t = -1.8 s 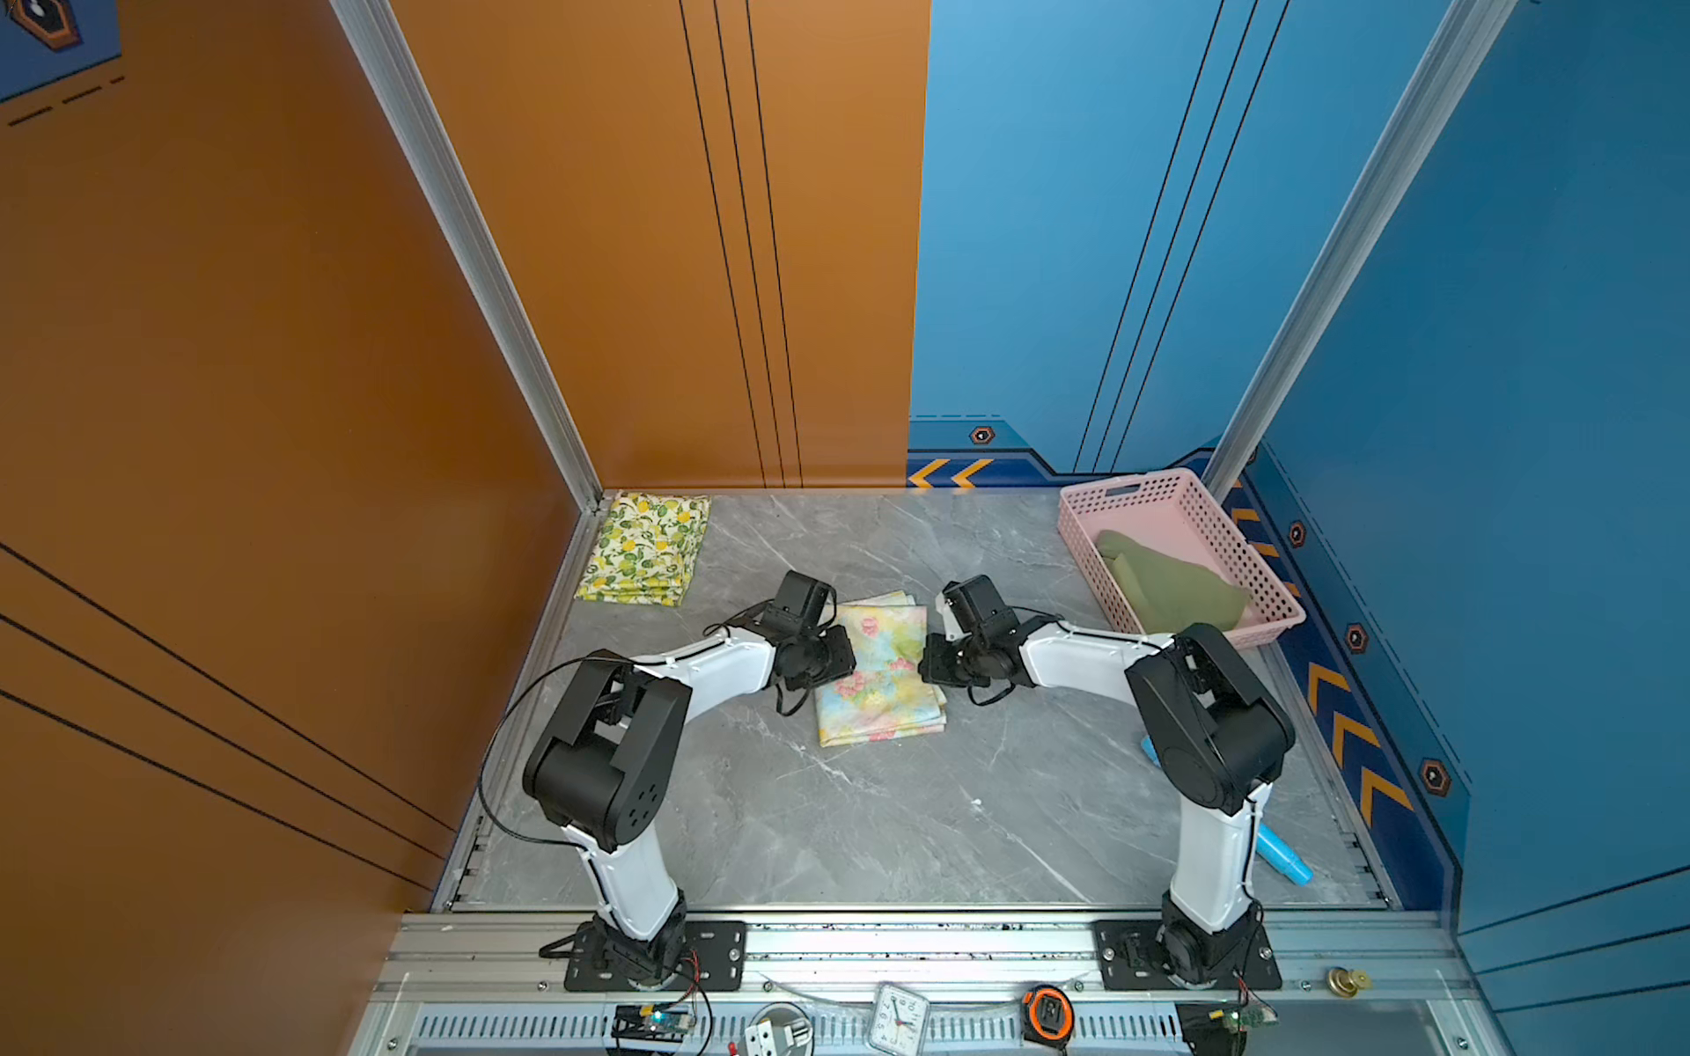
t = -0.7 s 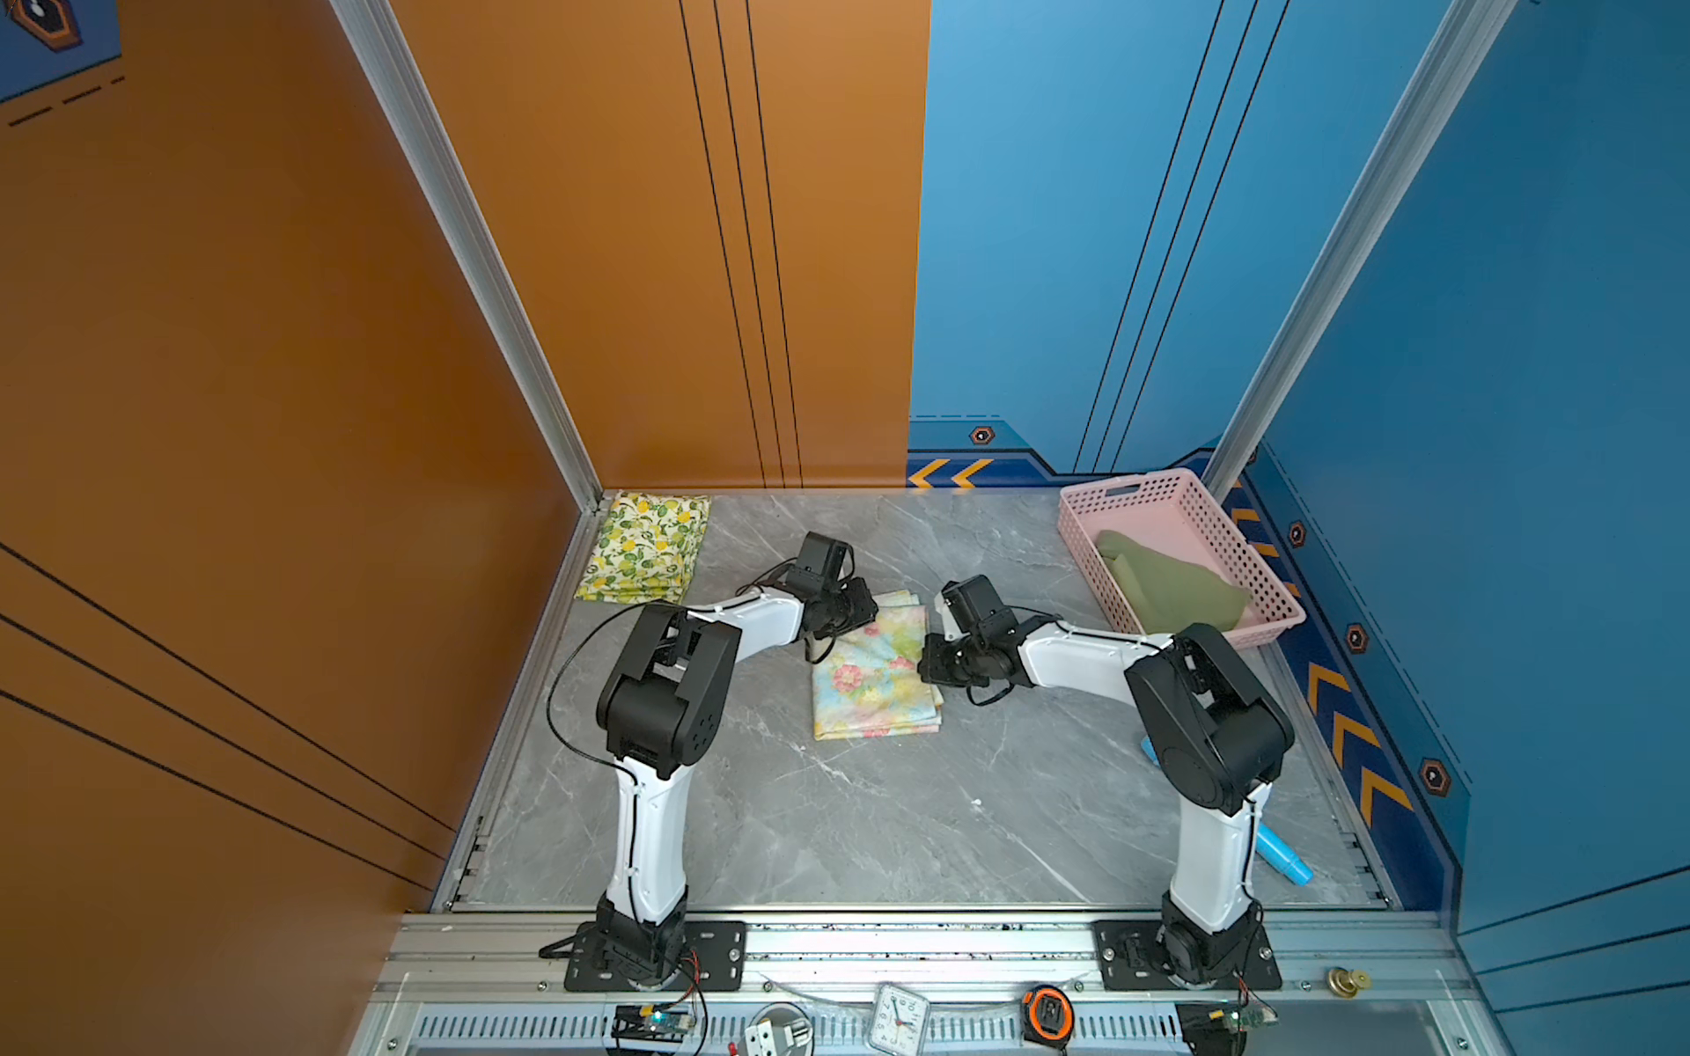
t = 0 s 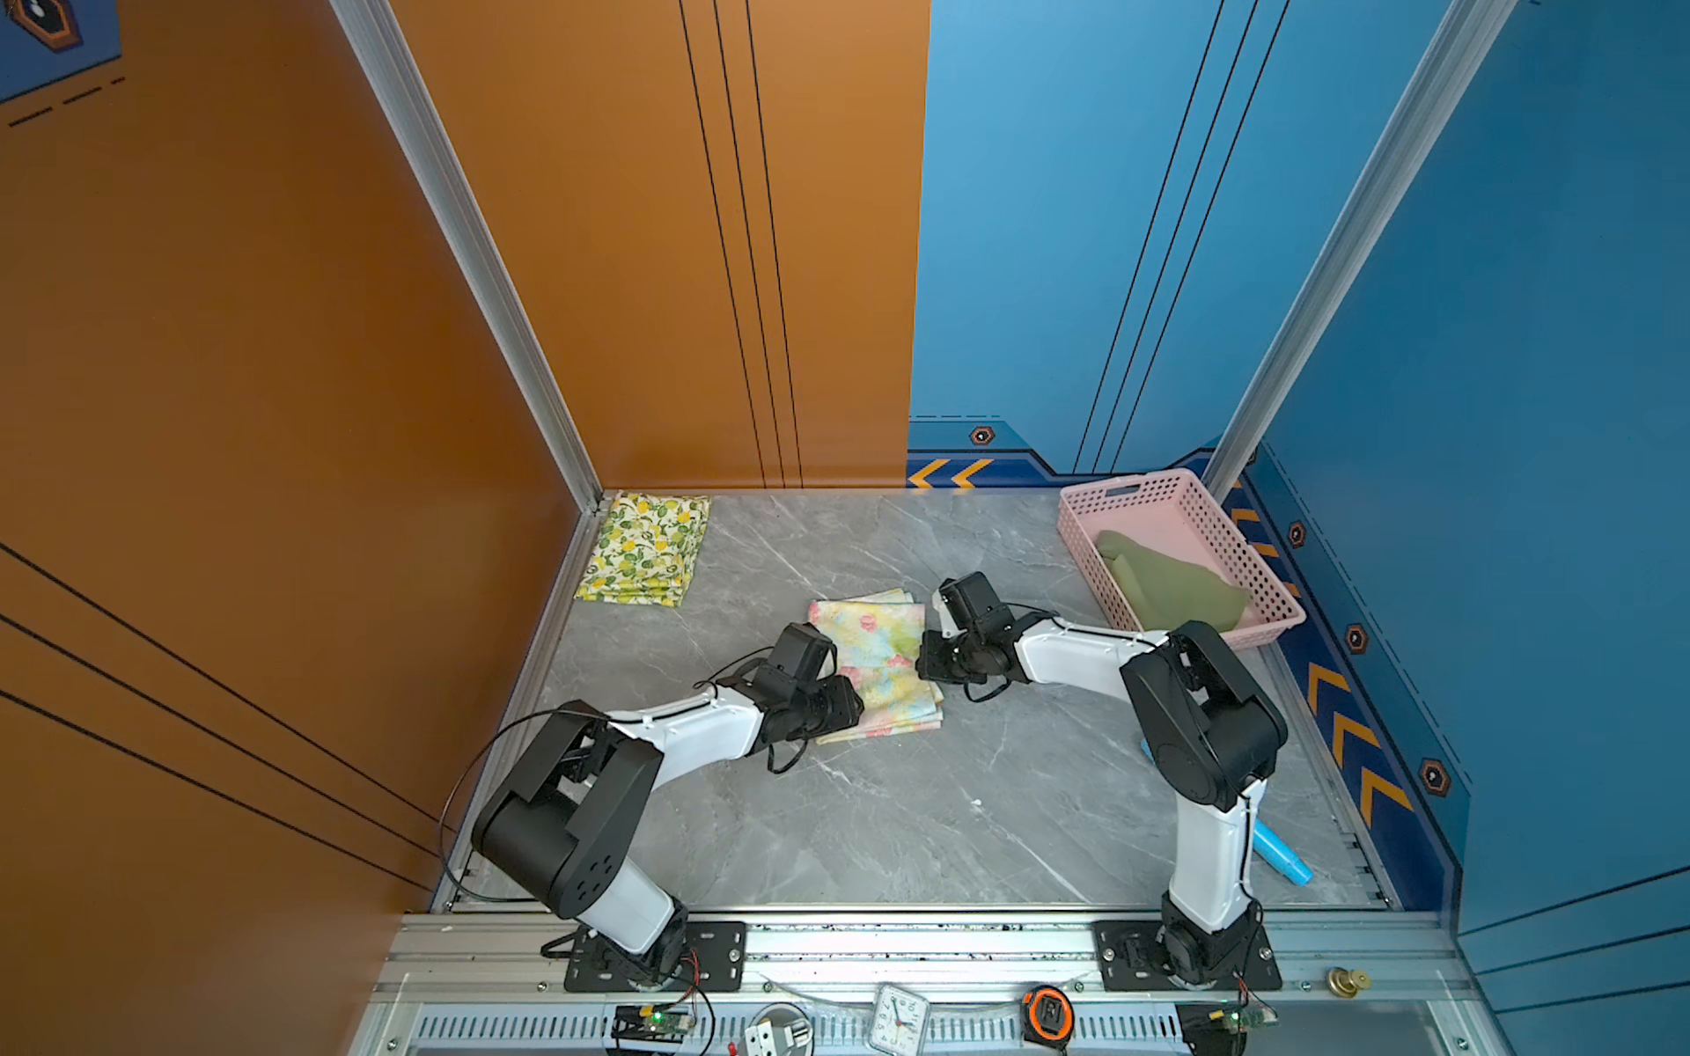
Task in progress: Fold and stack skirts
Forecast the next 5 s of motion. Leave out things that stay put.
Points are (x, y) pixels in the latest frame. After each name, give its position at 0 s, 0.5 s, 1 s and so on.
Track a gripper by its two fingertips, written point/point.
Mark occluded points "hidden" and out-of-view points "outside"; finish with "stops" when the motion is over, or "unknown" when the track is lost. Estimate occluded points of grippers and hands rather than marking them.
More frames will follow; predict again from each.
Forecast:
pastel floral skirt: (874, 668) (874, 668) (874, 669) (873, 670) (871, 668) (867, 658) (851, 622) (792, 561) (739, 522) (712, 527) (684, 533)
robot's left gripper: (837, 712)/(861, 704) (814, 702)/(844, 690) (786, 675)/(817, 660) (815, 650)/(843, 639) (832, 645)/(857, 635) (840, 650)/(846, 646) (829, 612)/(831, 611) (753, 511)/(755, 509) (697, 486)/(699, 484) (650, 451)/(652, 449) (624, 527)/(626, 525)
robot's right gripper: (919, 667)/(922, 667) (919, 668)/(921, 668) (919, 668)/(921, 668) (917, 671)/(920, 671) (917, 671)/(919, 671) (915, 670)/(918, 670) (901, 656)/(938, 660) (911, 635)/(951, 641) stops

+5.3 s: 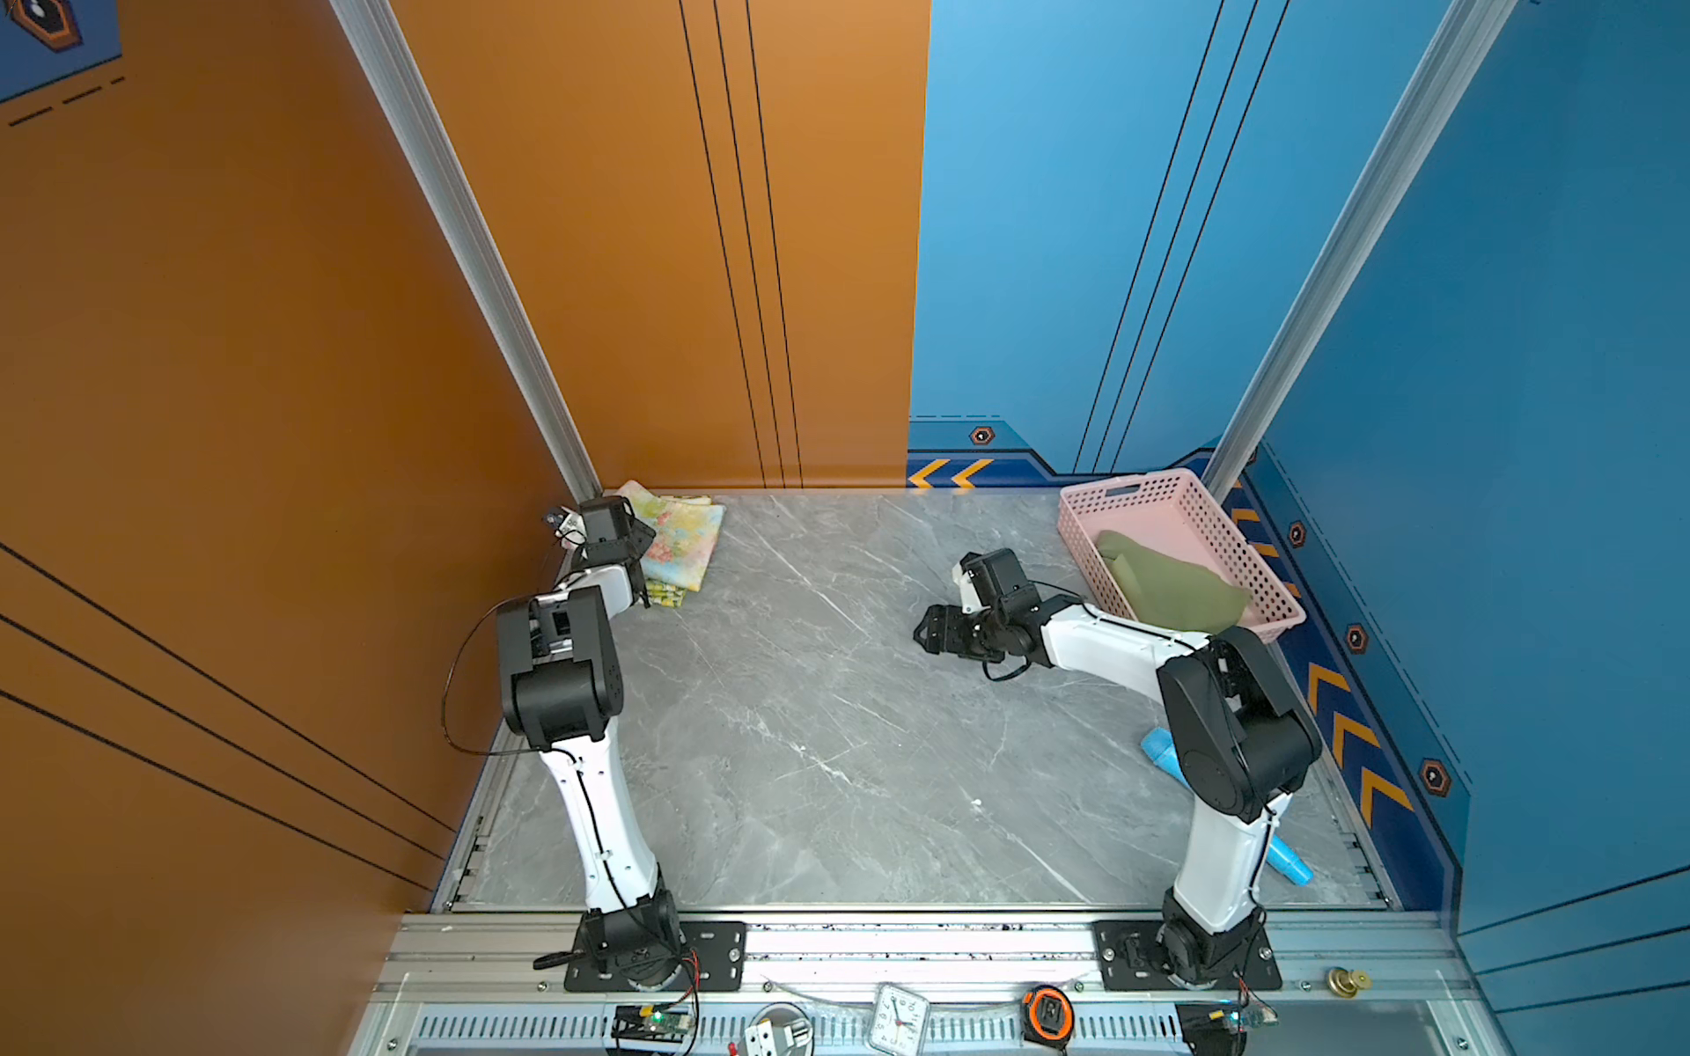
olive green skirt: (1167, 586) (1167, 586) (1167, 586) (1167, 586) (1167, 586) (1167, 586) (1167, 586) (1167, 586) (1120, 576) (1042, 558) (964, 541)
robot's left gripper: (603, 558)/(628, 523) (571, 583)/(611, 538) (591, 572)/(646, 537) (669, 556)/(738, 544) (744, 588)/(807, 590) (790, 604)/(849, 612) (800, 608)/(858, 617) (800, 608)/(858, 617) (798, 607)/(857, 617) (777, 600)/(835, 605) (724, 578)/(783, 570)
robot's right gripper: (916, 636)/(956, 643) (919, 615)/(962, 622) (937, 590)/(992, 597) (971, 525)/(1031, 531) (1069, 504)/(1130, 520) (1135, 527)/(1179, 549) (1115, 565)/(1154, 580) (1126, 565)/(1127, 566) (1179, 515)/(1181, 516) (1146, 420)/(1148, 421) (988, 495)/(992, 495)

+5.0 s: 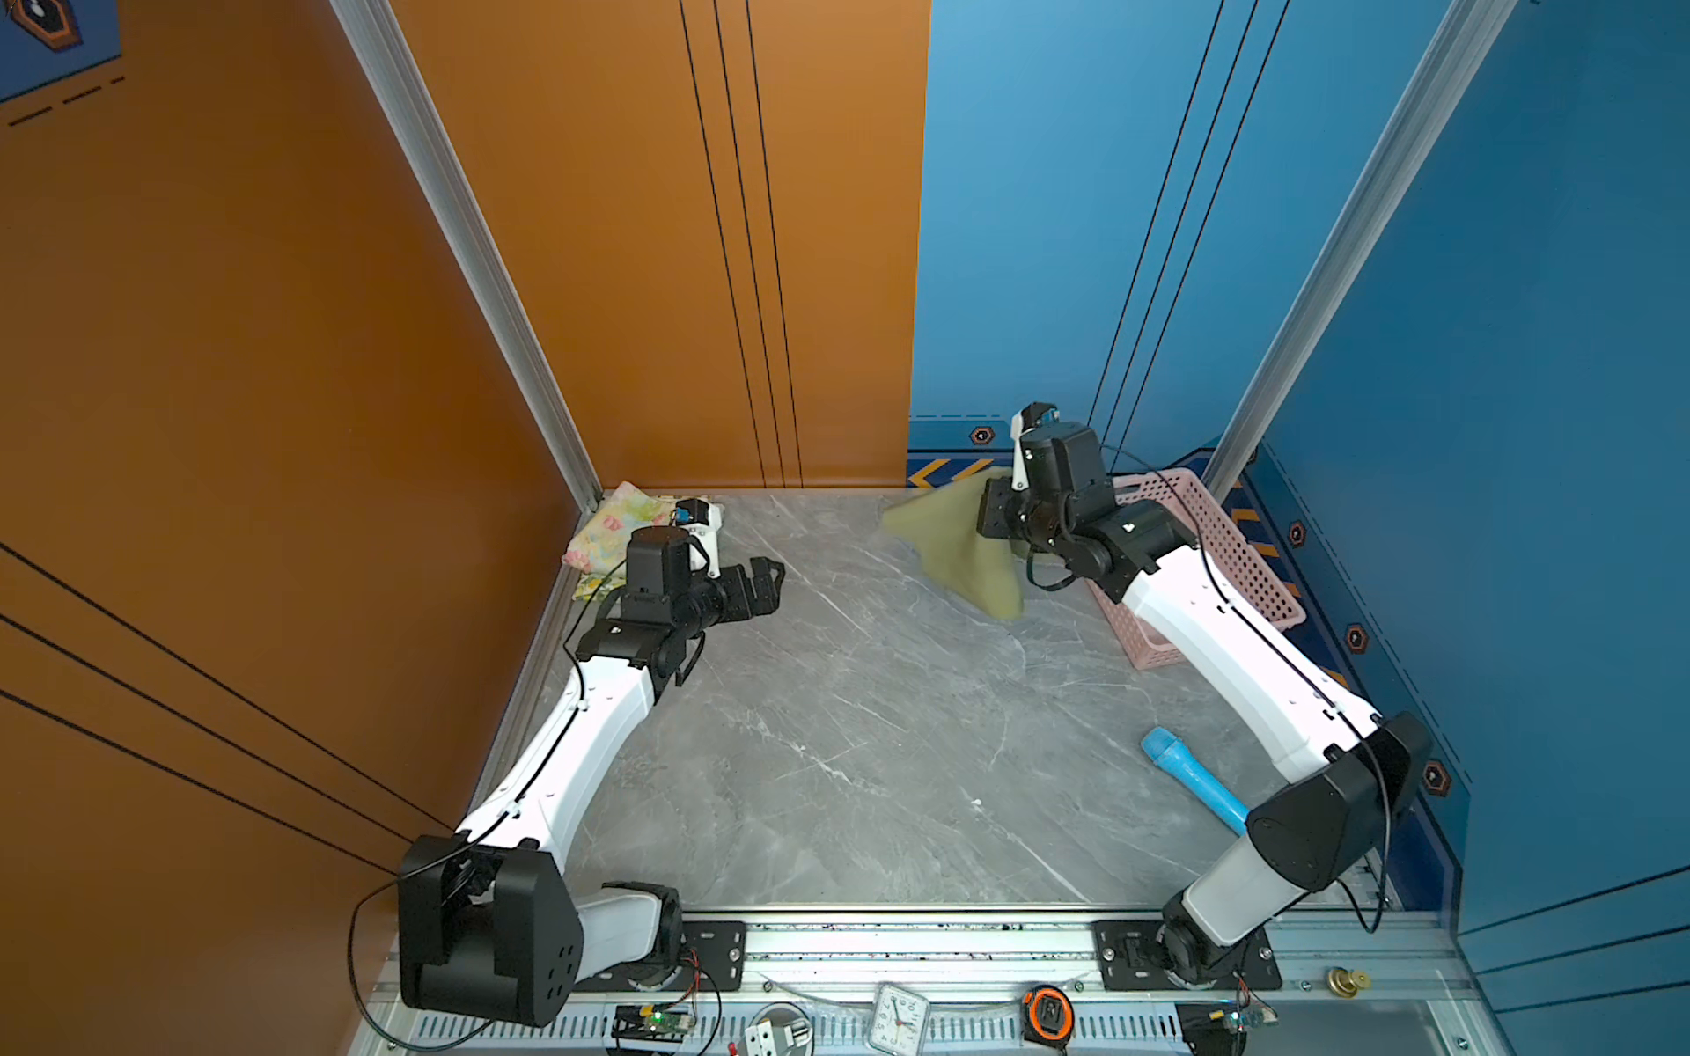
olive green skirt: (964, 541) (933, 619) (927, 623) (927, 623) (927, 623) (927, 623) (927, 623) (927, 623) (922, 628) (900, 527) (954, 634)
robot's left gripper: (724, 578)/(783, 570) (725, 574)/(782, 564) (746, 588)/(802, 578) (748, 591)/(804, 581) (748, 591)/(804, 581) (750, 596)/(805, 586) (751, 596)/(806, 586) (756, 598)/(812, 589) (758, 601)/(814, 592) (751, 600)/(806, 590) (744, 599)/(799, 588)
robot's right gripper: (988, 495)/(992, 495) (986, 524)/(1042, 536) (997, 550)/(1046, 561) (1011, 521)/(1060, 529) (1032, 506)/(1083, 514) (988, 519)/(1041, 522) (935, 598)/(988, 598) (930, 573)/(982, 572) (931, 572)/(936, 572) (908, 463)/(910, 463) (992, 538)/(1059, 537)

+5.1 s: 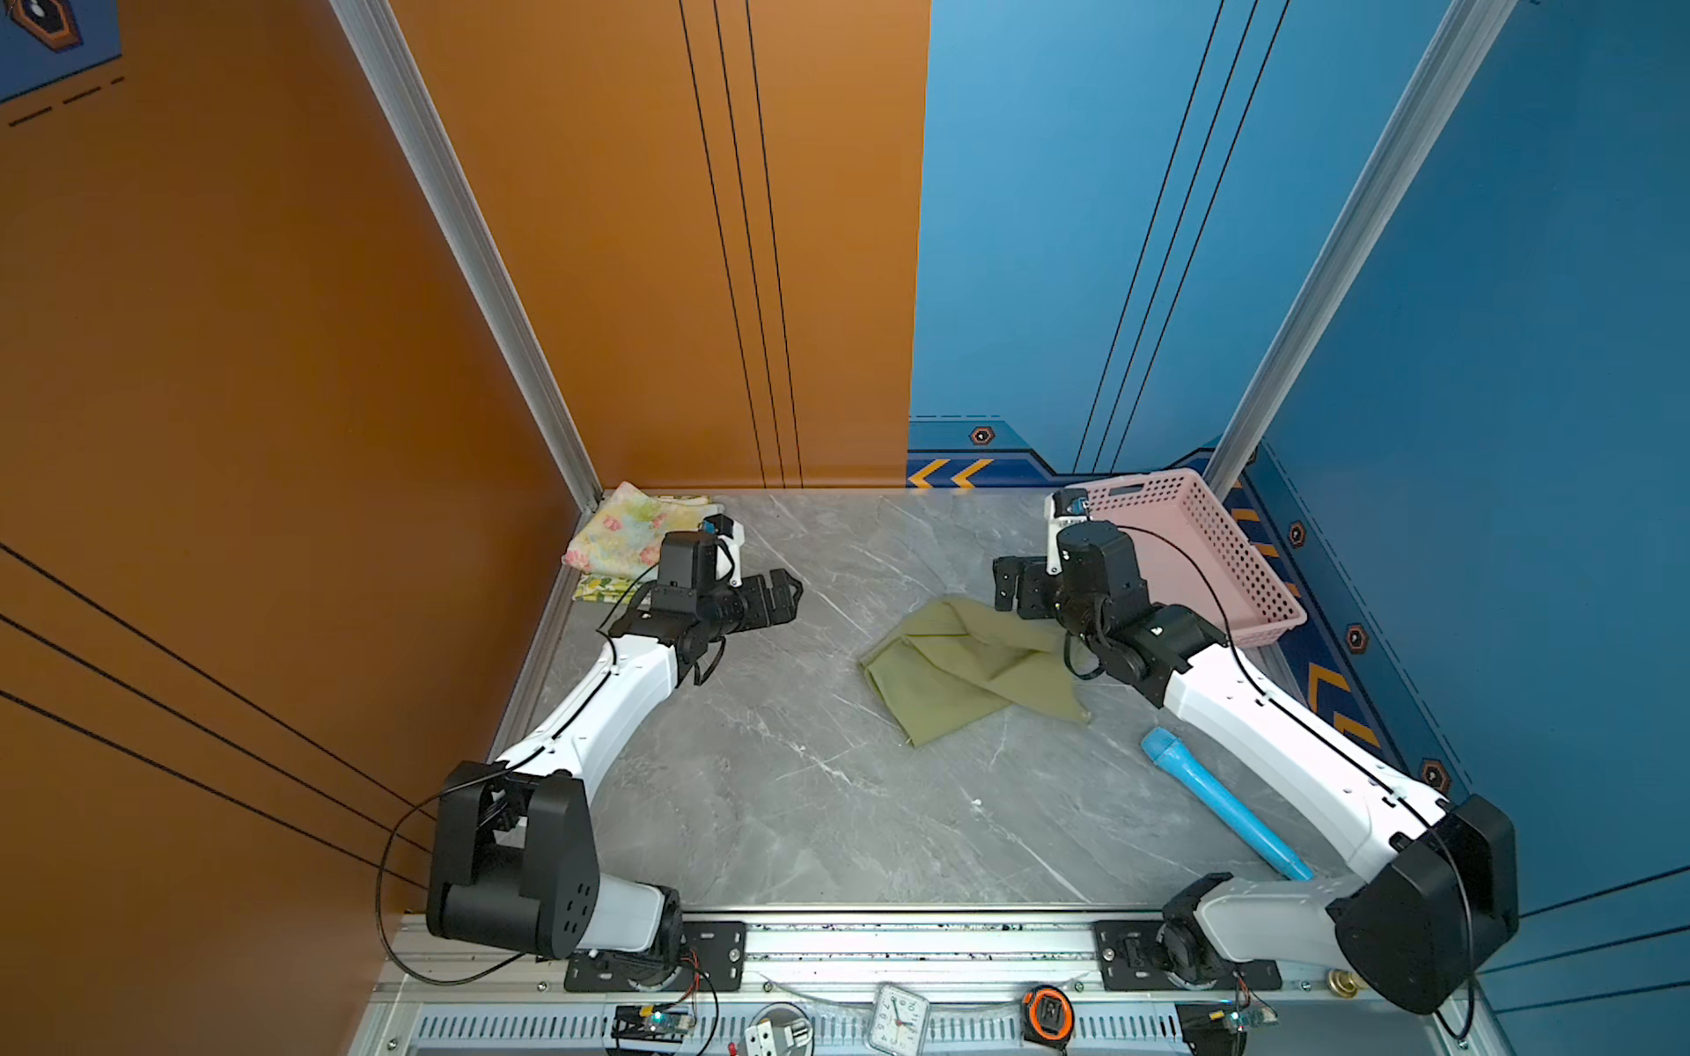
olive green skirt: (969, 665) (986, 669) (993, 671) (994, 671) (995, 670) (992, 667) (990, 665) (945, 604) (929, 544) (877, 526) (885, 513)
robot's left gripper: (744, 599)/(799, 588) (736, 596)/(793, 584) (718, 605)/(776, 590) (718, 605)/(775, 589) (781, 626)/(836, 621) (845, 654)/(885, 660) (873, 657)/(875, 657) (796, 529)/(798, 529) (776, 501)/(778, 501) (759, 421)/(761, 421) (772, 587)/(783, 585)
robot's right gripper: (996, 563)/(1065, 560) (925, 609)/(972, 593) (859, 708)/(889, 686) (882, 668)/(883, 668) (960, 647)/(961, 647) (987, 672)/(988, 672) (994, 659)/(995, 659) (1001, 536)/(1002, 536) (1012, 458)/(1013, 459) (982, 395)/(983, 396) (1002, 536)/(1009, 539)

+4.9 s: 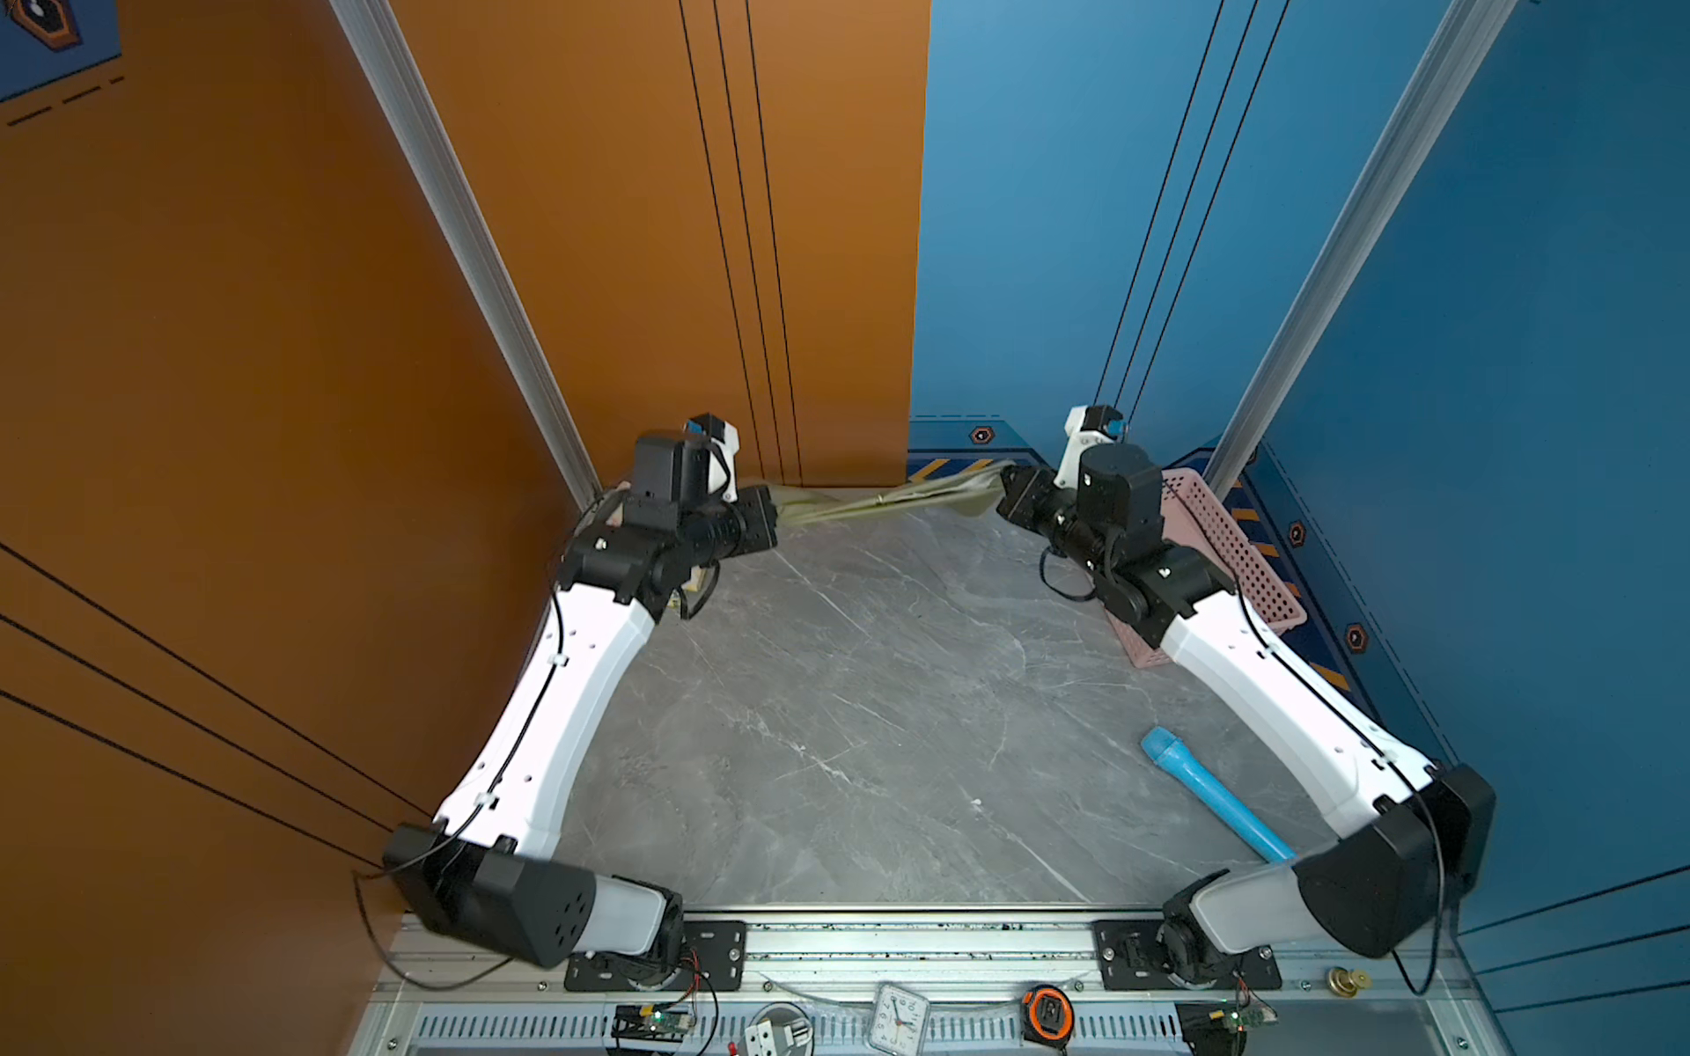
olive green skirt: (887, 499) (877, 571) (869, 628) (869, 628) (869, 628) (877, 625) (890, 621) (874, 625) (850, 631) (852, 644) (850, 656)
robot's left gripper: (769, 511)/(771, 510) (734, 735)/(791, 722) (742, 729)/(799, 718) (745, 738)/(798, 727) (752, 741)/(797, 732) (774, 733)/(790, 730) (813, 721)/(814, 721) (814, 723)/(815, 723) (816, 729)/(817, 729) (832, 745)/(833, 745) (836, 755)/(836, 755)
robot's right gripper: (1005, 470)/(1006, 470) (1016, 661)/(1062, 677) (991, 665)/(1024, 676) (981, 671)/(1008, 680) (986, 675)/(1004, 680) (1001, 674)/(1002, 674) (1018, 629)/(1019, 629) (844, 664)/(847, 663) (897, 641)/(939, 642) (930, 602)/(964, 622) (924, 612)/(928, 616)

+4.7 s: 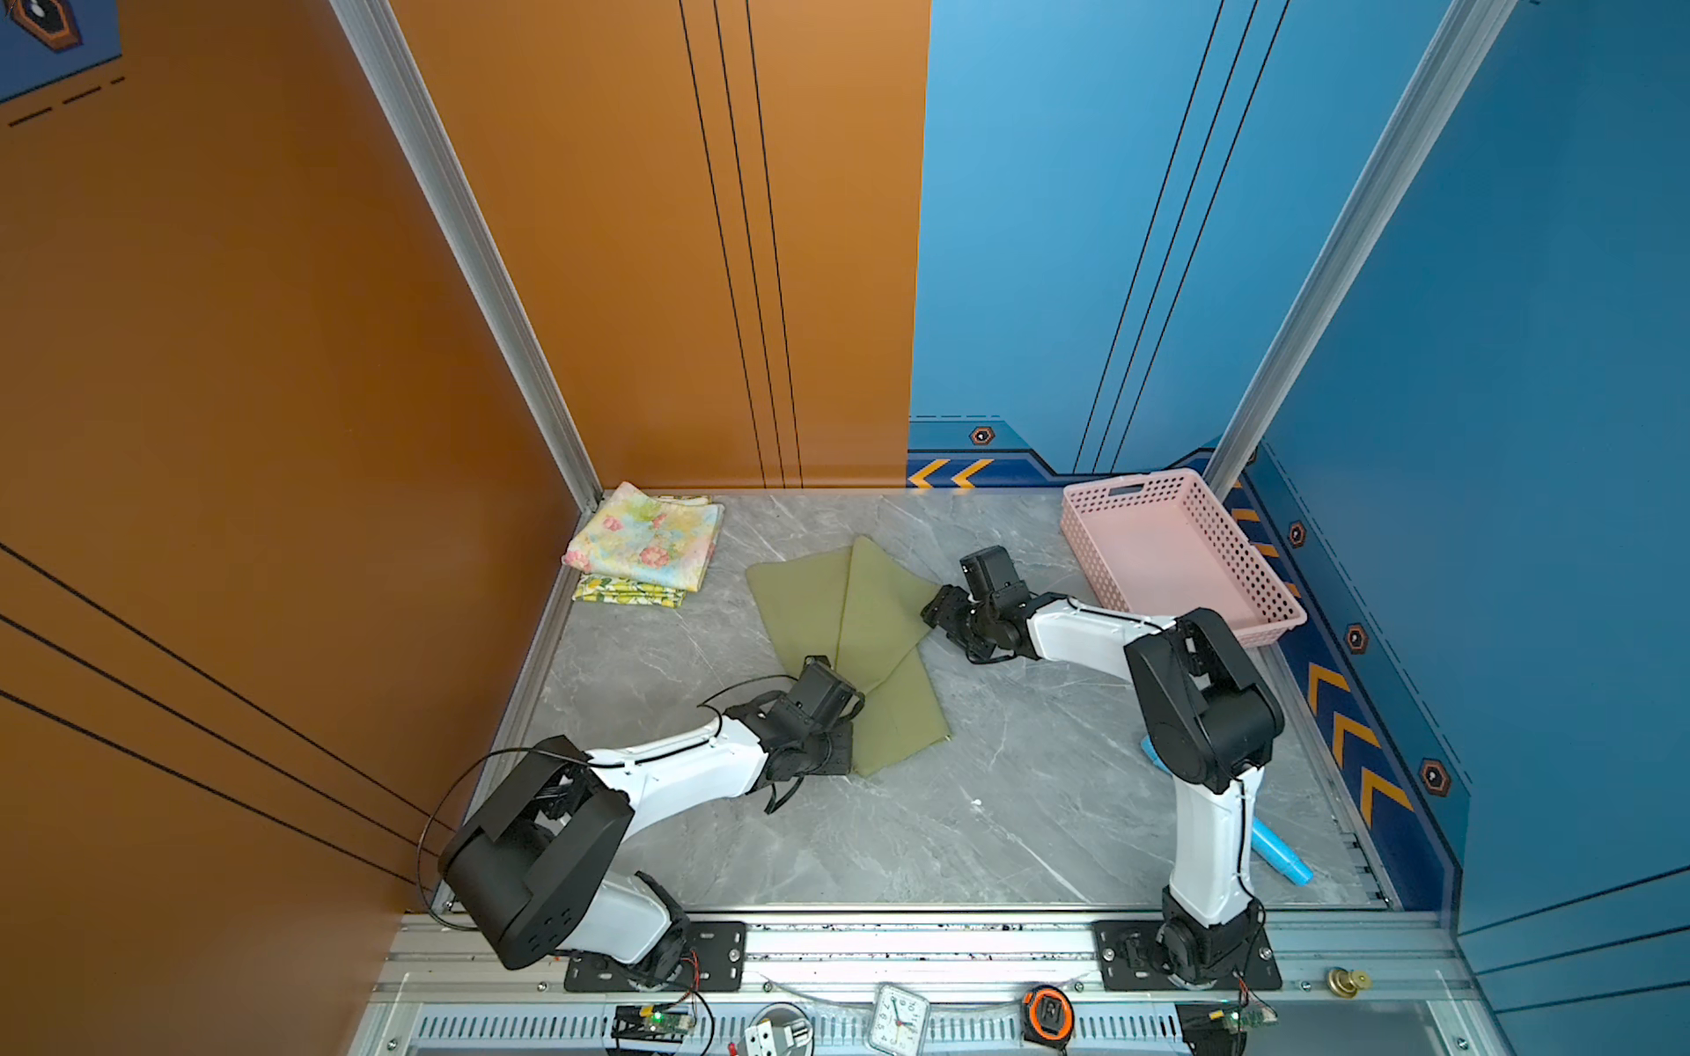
olive green skirt: (853, 649) (848, 660) (861, 648) (872, 639) (874, 640) (876, 641) (876, 635) (895, 621) stops
robot's left gripper: (834, 749)/(835, 749) (840, 761)/(841, 761) (858, 763)/(859, 763) (924, 745)/(972, 760) (852, 718)/(900, 722) (805, 661)/(852, 652) (786, 661)/(834, 651) (776, 668)/(824, 659) (768, 635)/(813, 628) (751, 626)/(787, 619) (770, 640)/(771, 640)
robot's right gripper: (924, 612)/(954, 634) (905, 589)/(906, 590) (767, 532)/(813, 549) (996, 520)/(1047, 549) (980, 638)/(1037, 658) (962, 697)/(1002, 717) (963, 711)/(964, 711) (983, 605)/(1020, 627) (977, 645)/(1019, 656) (978, 657)/(1018, 667) (992, 651)/(1032, 662)

